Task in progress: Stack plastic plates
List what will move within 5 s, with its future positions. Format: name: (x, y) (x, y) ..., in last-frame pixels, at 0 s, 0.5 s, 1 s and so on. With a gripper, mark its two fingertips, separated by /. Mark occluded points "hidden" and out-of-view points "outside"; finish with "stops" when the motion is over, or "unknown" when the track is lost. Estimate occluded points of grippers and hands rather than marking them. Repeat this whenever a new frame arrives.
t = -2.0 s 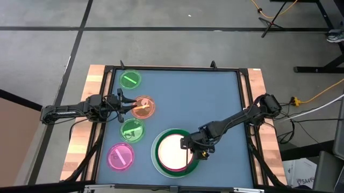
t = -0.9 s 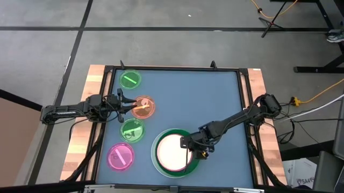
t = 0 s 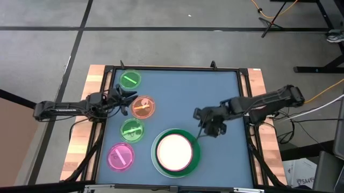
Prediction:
robot's left gripper: (137, 92)/(138, 95) (144, 84)/(146, 87) (147, 78)/(150, 80) (146, 81)/(149, 82) (139, 81)/(142, 83) (136, 84)/(138, 86) (136, 87)/(138, 88) (135, 86)/(137, 87) (136, 88)/(138, 89) (135, 85)/(137, 87) (136, 86)/(136, 86)
robot's right gripper: (201, 127)/(199, 126) (207, 114)/(205, 112) (211, 111)/(211, 109) (220, 107)/(220, 105) (224, 104)/(224, 101) (220, 102)/(221, 100) (217, 102)/(218, 99) stops

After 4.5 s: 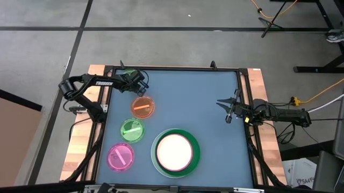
small translucent green plate: (131, 78) (131, 79) (131, 79) (141, 82) (154, 85) (166, 101) (172, 129) (174, 146) (173, 149) stops
robot's left gripper: (135, 85)/(137, 87) (136, 86)/(136, 86) (138, 88)/(138, 88) (145, 90)/(145, 90) (158, 93)/(158, 93) (166, 111)/(166, 111) (168, 142)/(168, 142) (169, 157)/(169, 157) (166, 162)/(166, 162) stops

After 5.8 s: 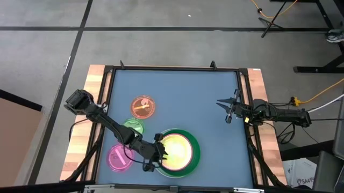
robot's left gripper: (168, 155)/(167, 159) (164, 138)/(164, 142) (154, 115)/(155, 118) (147, 112)/(148, 115) (147, 118)/(148, 120) (145, 117)/(146, 119) (145, 117)/(146, 119) (145, 117)/(146, 119) (147, 117)/(148, 119) stops

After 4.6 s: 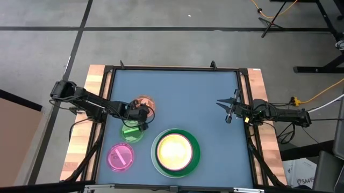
small translucent orange plate: (143, 107) (144, 107) (143, 106) (142, 106) (142, 104) (141, 103) (149, 103) (159, 106) (169, 116) (173, 136) (173, 143)
robot's left gripper: (147, 115)/(148, 117) (148, 115)/(149, 118) (147, 116)/(148, 119) (147, 116)/(148, 118) (145, 114)/(146, 116) (146, 115)/(146, 115) (149, 115)/(149, 115) (163, 113)/(163, 113) (168, 126)/(168, 126) (170, 147)/(170, 147) (168, 155)/(168, 155)

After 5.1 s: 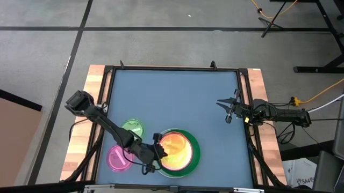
robot's left gripper: (168, 155)/(168, 155) (167, 160)/(167, 160) (168, 159)/(168, 159) (168, 158)/(168, 158) (169, 156)/(168, 160) (170, 155)/(169, 159) (168, 153)/(167, 157) (153, 148)/(154, 152) (140, 144)/(142, 146) (138, 141)/(140, 144) (137, 140)/(139, 143)

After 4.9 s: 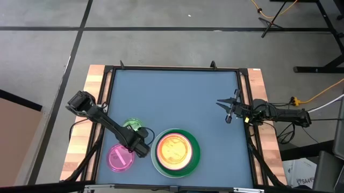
small translucent green plate: (132, 130) (132, 130) (133, 129) (133, 125) (145, 119) (162, 125) (174, 137) (175, 146) stops
robot's left gripper: (137, 140)/(139, 143) (137, 140)/(138, 142) (137, 140)/(137, 140) (137, 137)/(137, 137) (146, 131)/(146, 131) (162, 132)/(162, 132) (166, 146)/(166, 146) (165, 154)/(165, 154) (164, 155)/(164, 155) stops

